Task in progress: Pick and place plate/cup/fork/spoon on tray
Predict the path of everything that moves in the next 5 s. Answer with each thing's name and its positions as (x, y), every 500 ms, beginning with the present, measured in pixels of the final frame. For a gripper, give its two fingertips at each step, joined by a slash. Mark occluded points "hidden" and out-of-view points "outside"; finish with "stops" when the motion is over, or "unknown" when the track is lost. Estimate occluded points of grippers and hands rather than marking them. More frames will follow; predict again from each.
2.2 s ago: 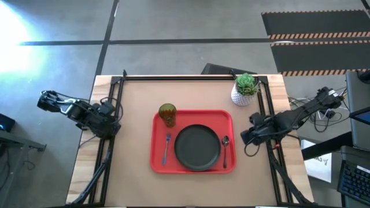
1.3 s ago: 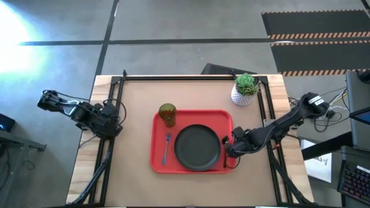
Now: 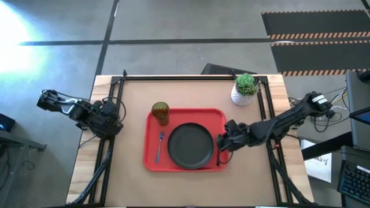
robot's left gripper: (119, 117)/(119, 117) (119, 104)/(119, 104) (117, 101)/(117, 101) (122, 106)/(122, 106) (132, 114)/(132, 114) (136, 133)/(136, 133) (134, 146)/(134, 146) (134, 144)/(134, 144) (135, 148)/(135, 148) (138, 137)/(138, 137) (138, 128)/(138, 128)
robot's right gripper: (221, 138)/(221, 138) (227, 113)/(227, 113) (243, 108)/(243, 108) (246, 115)/(246, 115) (248, 118)/(248, 118) (248, 119)/(248, 119) (247, 118)/(247, 117) (247, 114)/(247, 114) (248, 128)/(248, 128) (245, 132)/(245, 132) (244, 122)/(244, 122)

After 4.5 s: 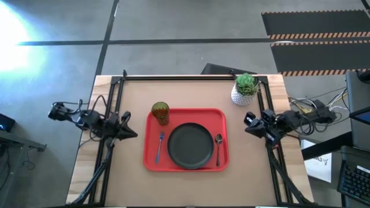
robot's left gripper: (138, 137)/(138, 137) (138, 128)/(138, 128) (135, 127)/(135, 127) (133, 130)/(133, 130) (135, 127)/(135, 127) (136, 127)/(136, 127) (138, 120)/(138, 120) stops
robot's right gripper: (245, 132)/(245, 132) (244, 122)/(244, 122) (247, 120)/(247, 120) (243, 119)/(243, 119) (240, 118)/(240, 118) (244, 120)/(244, 120) (238, 113)/(238, 113) (234, 116)/(234, 116) stops

